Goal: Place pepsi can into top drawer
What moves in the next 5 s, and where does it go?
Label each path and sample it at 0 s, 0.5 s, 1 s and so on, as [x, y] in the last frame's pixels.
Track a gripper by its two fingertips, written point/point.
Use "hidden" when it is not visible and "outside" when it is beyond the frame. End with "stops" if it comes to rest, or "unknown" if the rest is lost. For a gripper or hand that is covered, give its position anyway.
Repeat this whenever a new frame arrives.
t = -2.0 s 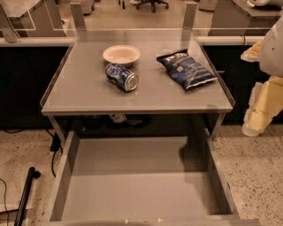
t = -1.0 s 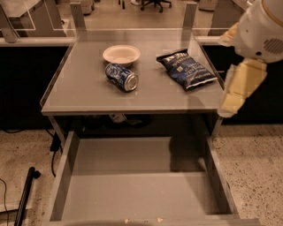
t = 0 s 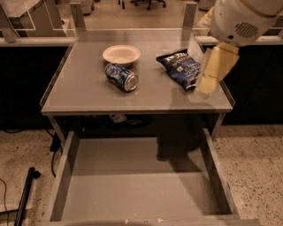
robot gripper with yellow fingers: [201, 95]/[198, 25] [173, 78]/[186, 15] [153, 65]/[174, 15] [141, 65]/[163, 19] [136, 68]/[159, 21] [116, 80]/[141, 35] [95, 92]/[123, 49] [95, 94]/[121, 52] [102, 92]/[125, 54] [103, 95]/[126, 58] [104, 98]/[127, 62]

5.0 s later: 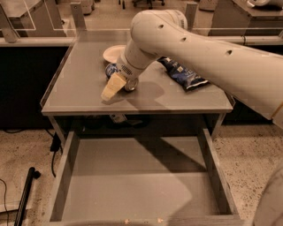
blue pepsi can: [122, 78] [121, 78] [118, 79] [117, 79] [115, 79] [120, 75] [128, 71] [142, 75] [157, 84] [168, 94] [170, 106]
robot gripper with yellow fingers: [104, 98]/[127, 62] [107, 98]/[127, 66] [110, 92]/[122, 72] [111, 91]/[121, 73] [110, 89]/[119, 72] [115, 86]/[124, 68] [125, 82]/[134, 63] [140, 89]/[148, 65] [154, 99]/[163, 72] [164, 110]/[172, 81] [165, 122]/[173, 93]

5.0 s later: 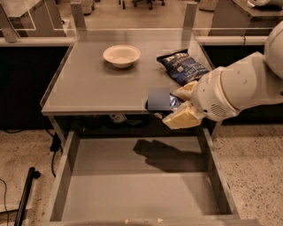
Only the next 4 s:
blue pepsi can: [170, 106] [150, 120] [139, 130] [138, 138] [140, 148] [143, 155] [144, 161] stops
robot gripper with yellow fingers: [165, 122]/[173, 93] [146, 134]/[155, 108] [136, 144]/[145, 120] [135, 151]/[143, 128] [137, 160]/[145, 138] [140, 166]/[149, 145] [141, 171]/[150, 151] stops

